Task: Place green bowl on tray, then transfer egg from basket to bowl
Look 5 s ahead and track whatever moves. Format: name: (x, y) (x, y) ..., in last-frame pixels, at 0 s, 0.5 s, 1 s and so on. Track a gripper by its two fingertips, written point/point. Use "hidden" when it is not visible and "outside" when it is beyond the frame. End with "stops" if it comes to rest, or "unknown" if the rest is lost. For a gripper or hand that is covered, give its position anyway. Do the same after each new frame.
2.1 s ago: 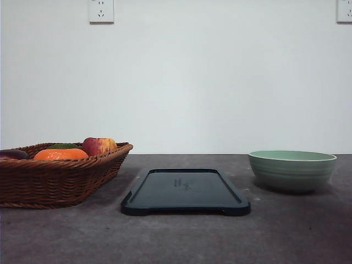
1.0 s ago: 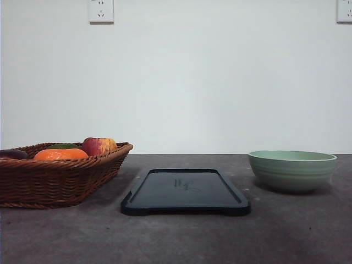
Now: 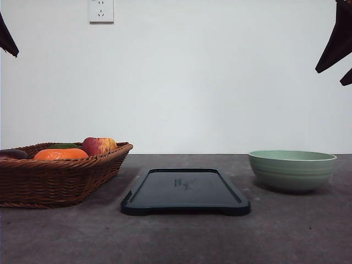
green bowl: (292, 171) (292, 171) (292, 171) (292, 171) (292, 144) (213, 121) (177, 143) (178, 163) (178, 168) stops
robot's right gripper: (321, 69)/(343, 79) (323, 98)/(346, 104) (319, 156)/(339, 160) (330, 163)/(330, 163) (273, 119)/(273, 119) (205, 135)/(205, 135) (205, 155)/(205, 155) (200, 160)/(214, 162) (186, 117)/(197, 119) (224, 124)/(237, 125) (275, 110)/(289, 111)

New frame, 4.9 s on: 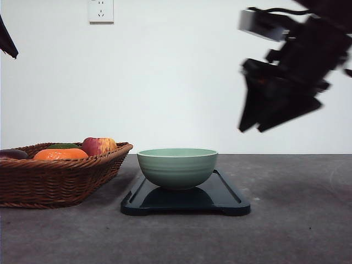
brown egg: hidden hidden hidden hidden hidden hidden (54, 137) (102, 107) hidden hidden hidden
robot's left gripper: outside/(9, 57) outside/(13, 54) (34, 101)/(56, 94) (51, 145)/(73, 144) (51, 171)/(73, 170) (54, 174)/(66, 173) (54, 166)/(66, 165) (90, 110)/(101, 108) (166, 83)/(176, 79) (186, 138)/(198, 136) (185, 176)/(197, 175)
robot's right gripper: (236, 131)/(249, 132) (277, 102)/(291, 103) (281, 104)/(295, 105) (281, 104)/(295, 104) (281, 104)/(295, 104) (281, 104)/(295, 104) stops

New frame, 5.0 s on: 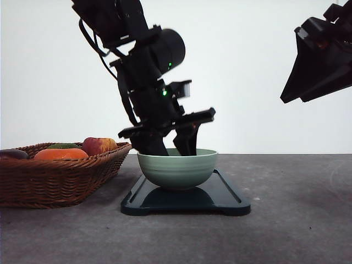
robot's left gripper: (185, 176)/(197, 175) (180, 173)/(201, 171) (175, 122)/(194, 118) (93, 110)/(112, 105) (15, 117)/(37, 113) (18, 118)/(18, 118) outside outside outside stops
robot's right gripper: (279, 102)/(294, 102) (279, 102)/(294, 102) (279, 102)/(294, 102) (279, 102)/(294, 102) (281, 104)/(295, 104) (284, 101)/(285, 101) (280, 94)/(280, 94) (279, 93)/(280, 94) (279, 93)/(280, 93) (290, 86)/(290, 86) outside

